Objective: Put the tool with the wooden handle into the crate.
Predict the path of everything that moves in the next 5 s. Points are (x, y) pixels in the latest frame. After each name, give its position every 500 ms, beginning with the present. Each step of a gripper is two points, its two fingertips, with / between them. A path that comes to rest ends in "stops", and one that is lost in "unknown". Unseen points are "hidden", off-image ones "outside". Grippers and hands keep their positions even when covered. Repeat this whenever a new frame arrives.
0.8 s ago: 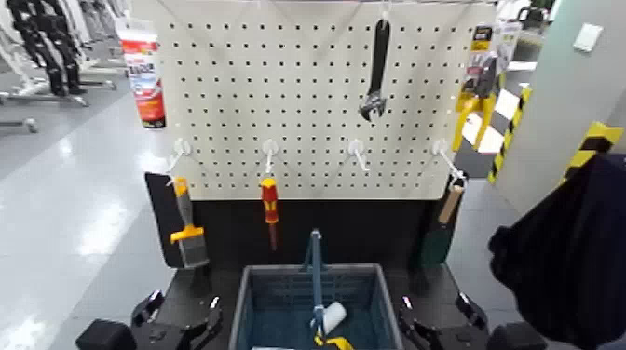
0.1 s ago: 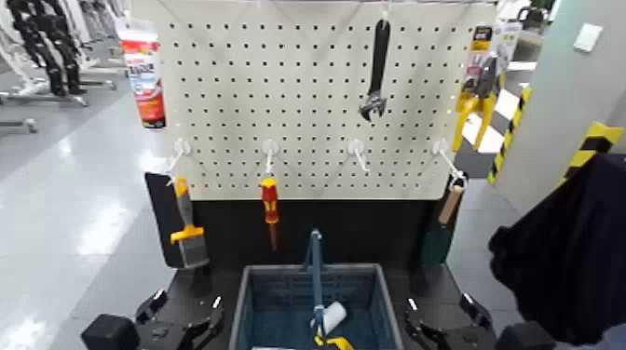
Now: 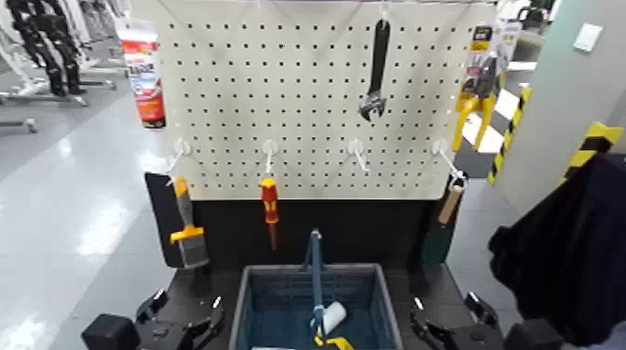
robot's right gripper: (413, 308)/(468, 299) (445, 296)/(494, 281) (471, 280)/(516, 260) (479, 261)/(517, 238) (472, 246)/(506, 223) (453, 235)/(484, 211) (438, 230)/(465, 208) (429, 220)/(447, 206) (432, 212)/(434, 210) (434, 211)/(436, 210) (430, 207)/(432, 206)

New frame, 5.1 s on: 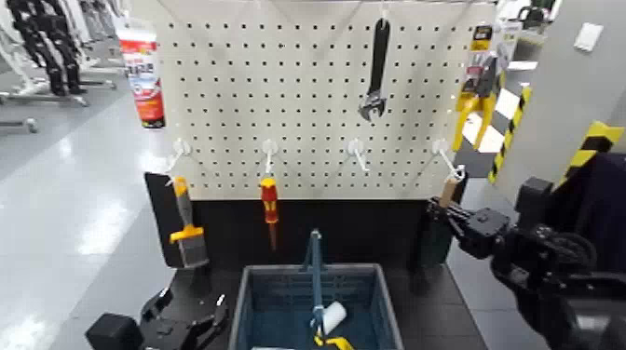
green trowel with wooden handle: (437, 224) (431, 222) (423, 225) (386, 248) (357, 271) (344, 289) (342, 314) (347, 324) (350, 322) stops
robot's right gripper: (430, 206)/(432, 205) (424, 202)/(426, 201) (415, 204)/(417, 202) (382, 220)/(384, 219) (354, 252)/(355, 251) (340, 263)/(342, 262) (337, 266)/(345, 263) (339, 269)/(365, 257) (357, 264)/(396, 247) (381, 273)/(431, 258) (394, 291)/(451, 280)

